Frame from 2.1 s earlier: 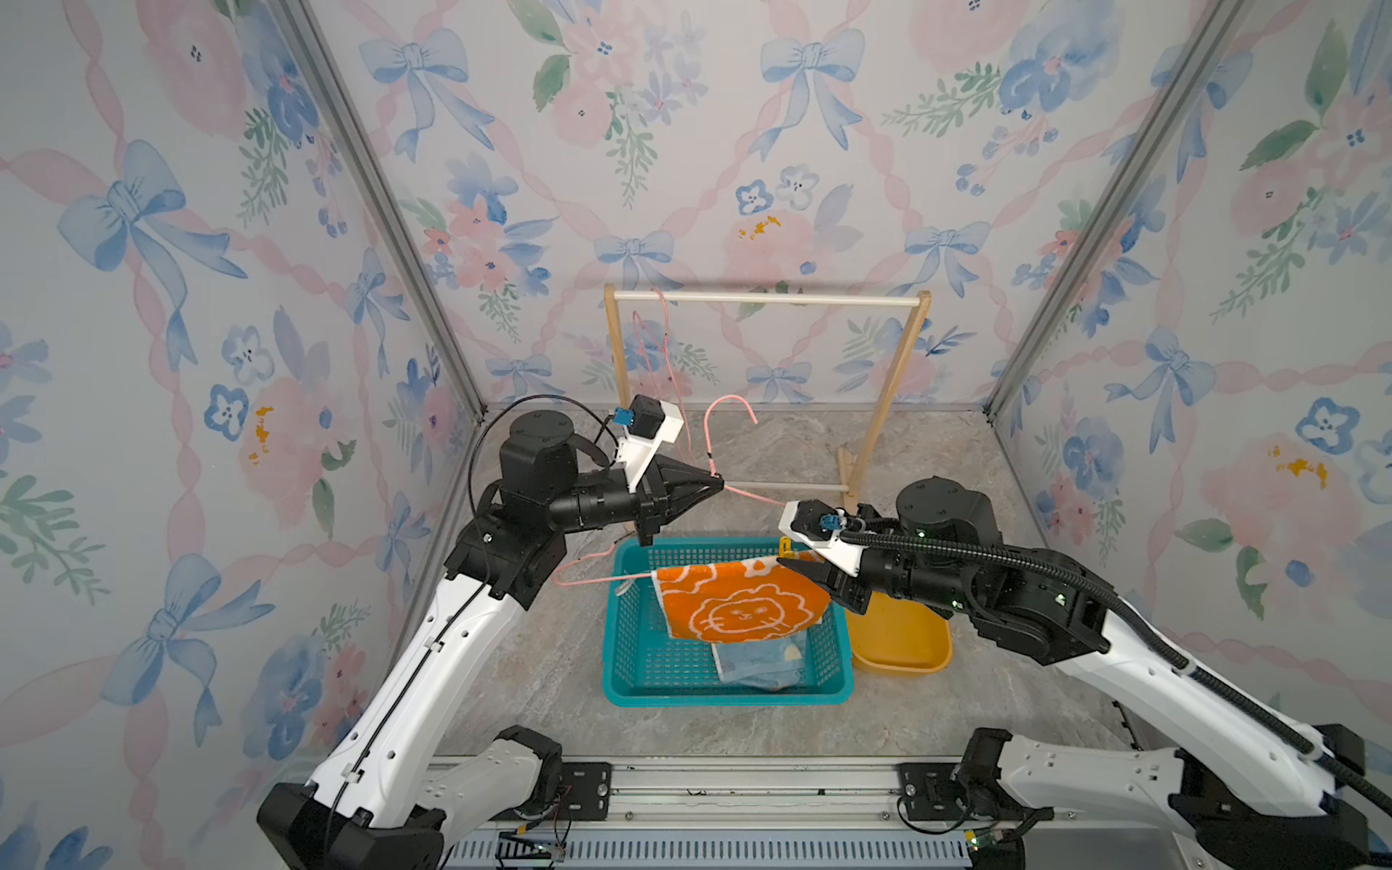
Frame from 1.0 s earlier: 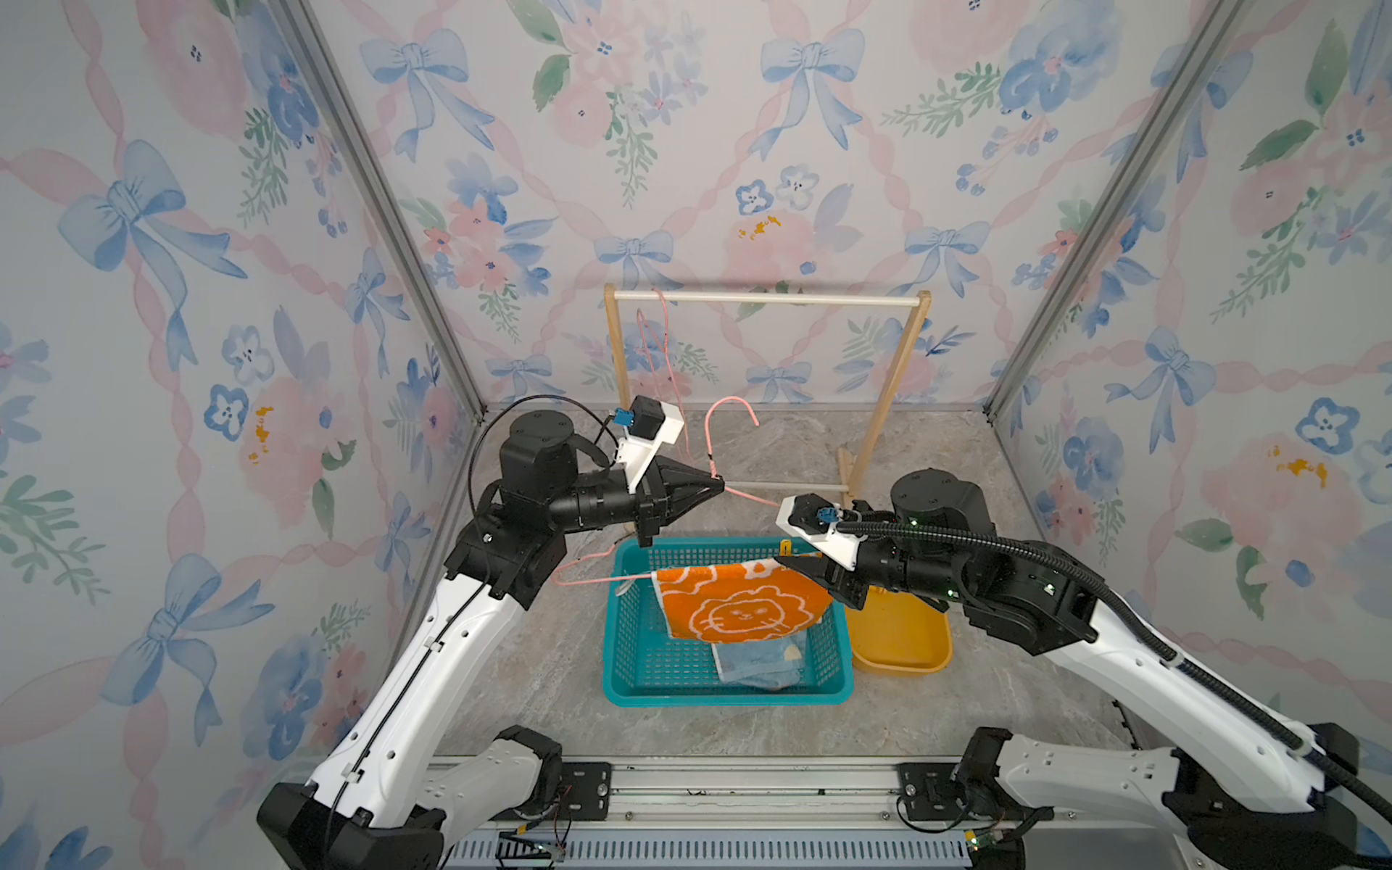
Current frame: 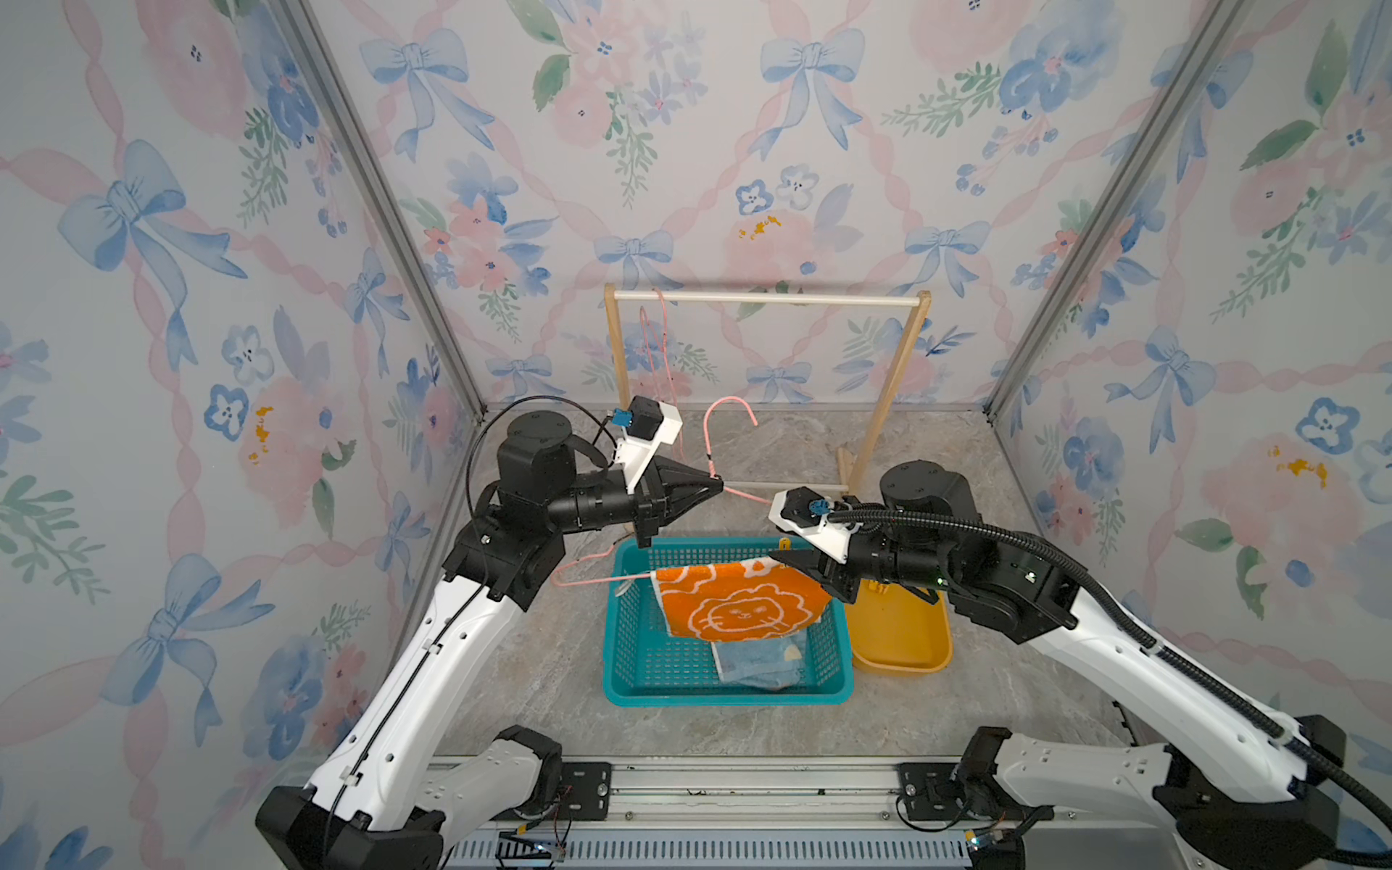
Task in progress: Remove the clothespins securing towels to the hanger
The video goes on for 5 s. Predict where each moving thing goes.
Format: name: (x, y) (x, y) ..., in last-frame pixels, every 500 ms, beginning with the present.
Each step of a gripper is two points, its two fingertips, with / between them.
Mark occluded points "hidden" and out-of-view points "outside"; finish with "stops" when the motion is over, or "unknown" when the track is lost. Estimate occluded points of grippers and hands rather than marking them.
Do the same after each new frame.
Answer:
yellow clothespin: (785, 548) (783, 548) (783, 548) (796, 543) (809, 538) (822, 533) (871, 541) (904, 550) (906, 562) (902, 572) (898, 579)
robot's right gripper: (771, 552)/(779, 528) (771, 547)/(775, 532) (770, 541)/(772, 537) (773, 539)/(773, 537) (783, 521)/(784, 519) (815, 515)/(816, 513) (881, 525)/(882, 524) (905, 534)/(906, 534) (907, 554)/(909, 554) (903, 566)/(904, 566) (901, 568)/(905, 569)

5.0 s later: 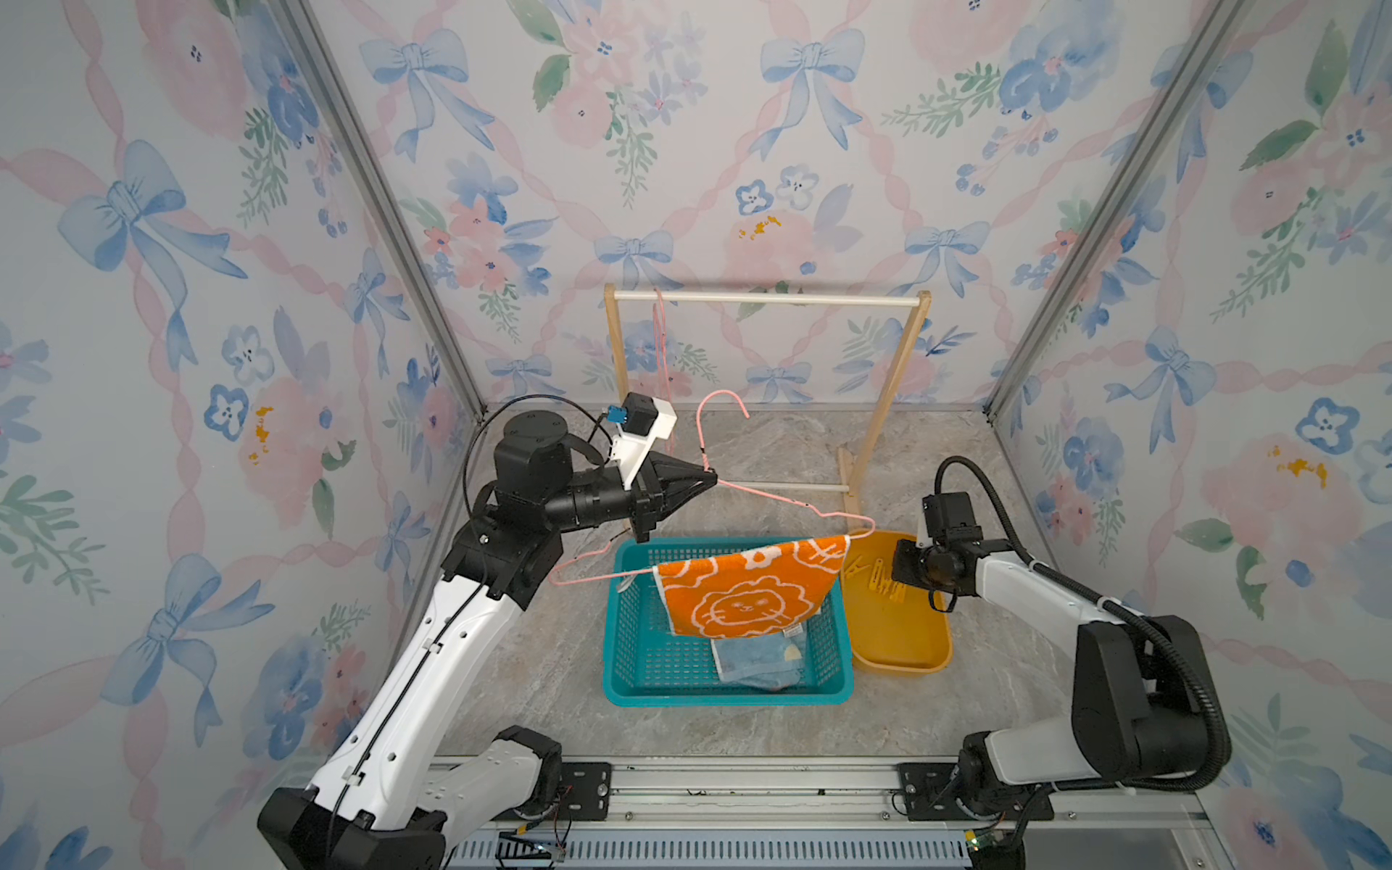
robot's right gripper: (901, 568)/(905, 569) (895, 560)/(911, 565) (897, 542)/(915, 546) (887, 545)/(901, 543) (855, 570)/(865, 561) (823, 568)/(832, 558) (819, 559)/(833, 545) (815, 552)/(828, 540) (843, 553)/(858, 542) (832, 553)/(847, 543) (829, 547)/(837, 541)

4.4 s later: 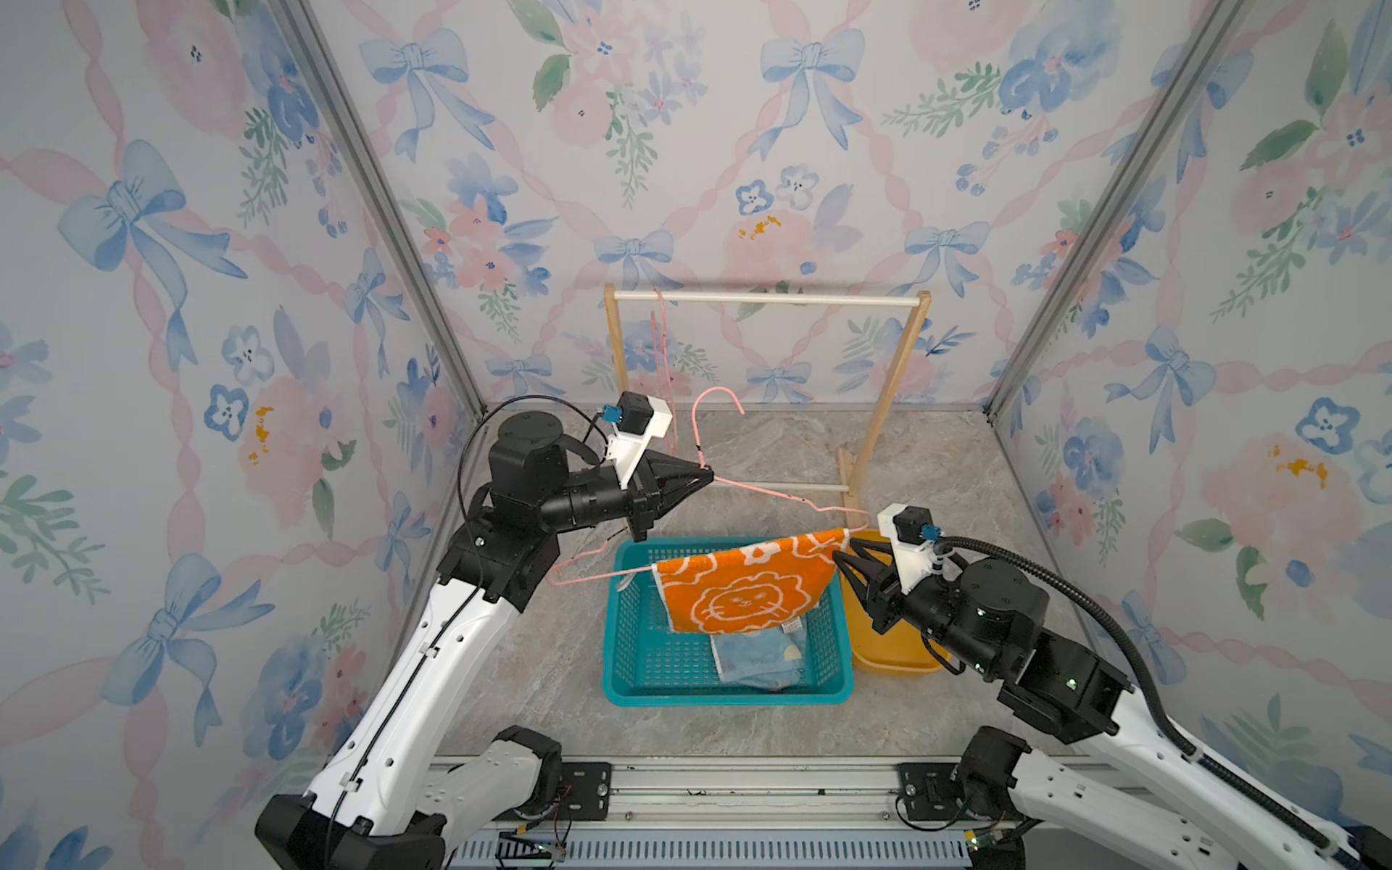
pink wire hanger: (709, 509) (709, 509) (709, 509) (706, 505) (703, 500) (698, 496) (691, 489) stops
orange floral towel: (750, 583) (748, 583) (750, 583) (760, 571) (770, 555) (792, 553) (810, 560) (793, 573) (762, 592) (743, 624) (742, 633)
robot's left gripper: (709, 473)/(710, 475) (709, 473)/(710, 475) (707, 472)/(708, 473) (703, 468)/(704, 469) (701, 464)/(702, 465) (697, 460)/(698, 461) (687, 451)/(688, 452) (681, 446)/(682, 447) stops
robot's right gripper: (834, 554)/(849, 543) (831, 547)/(841, 540) (839, 544)/(840, 544) (833, 525)/(833, 524) (820, 497)/(820, 496) (837, 464)/(837, 463) (862, 420)/(862, 419) (822, 455)/(822, 454) (774, 511)/(774, 511) (762, 551)/(762, 551) (761, 582)/(761, 581)

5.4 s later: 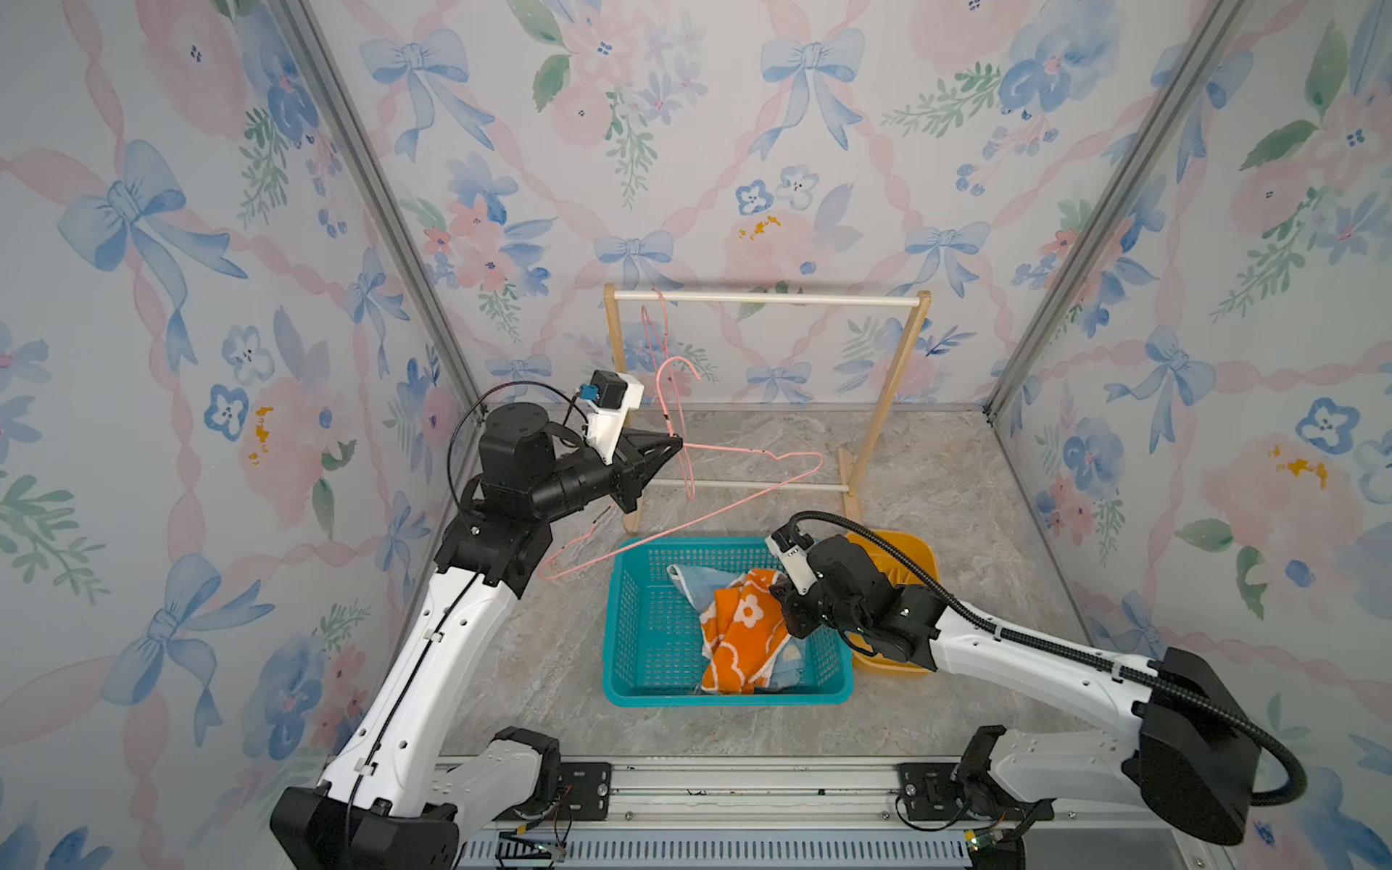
pink wire hanger: (685, 481) (685, 481) (696, 471) (725, 449) (767, 423) (792, 407) (824, 391) (820, 394) (819, 401) stops
robot's left gripper: (677, 441)/(678, 442) (679, 442)/(680, 443) (690, 432)/(691, 433) (720, 409)/(722, 410) (774, 381)/(776, 382) (794, 352)/(797, 353) (822, 340)/(824, 340) (817, 342)/(819, 343) (813, 362)/(815, 362) (812, 363)/(814, 364) (795, 365)/(830, 376)
robot's right gripper: (772, 590)/(773, 590) (788, 586)/(790, 585) (796, 581)/(816, 573) (862, 559)/(885, 554) (872, 570)/(895, 565) stops

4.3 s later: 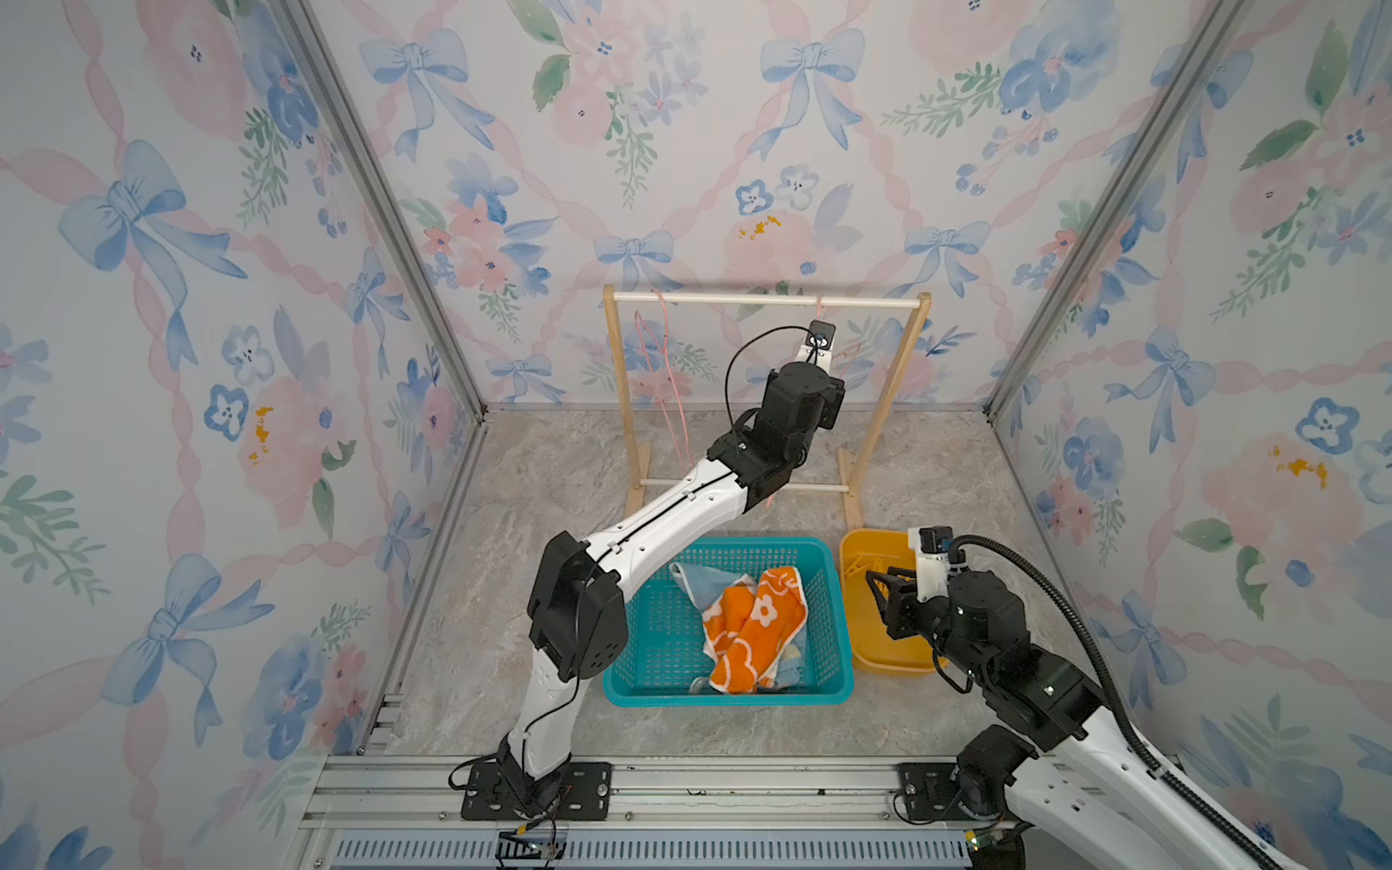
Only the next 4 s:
robot's left gripper: (814, 363)/(816, 363) (805, 364)/(819, 369) (789, 347)/(833, 361) (701, 330)/(757, 346) (491, 428)/(550, 412) (467, 554)/(518, 517) (503, 560)/(556, 536) (536, 530)/(591, 524) (538, 525)/(593, 520)
robot's right gripper: (869, 574)/(888, 571) (869, 575)/(887, 572) (867, 576)/(886, 572) (874, 573)/(894, 570) (910, 553)/(943, 553) (947, 548)/(1012, 566) (938, 563)/(999, 579) (897, 536)/(953, 539) (894, 528)/(949, 530)

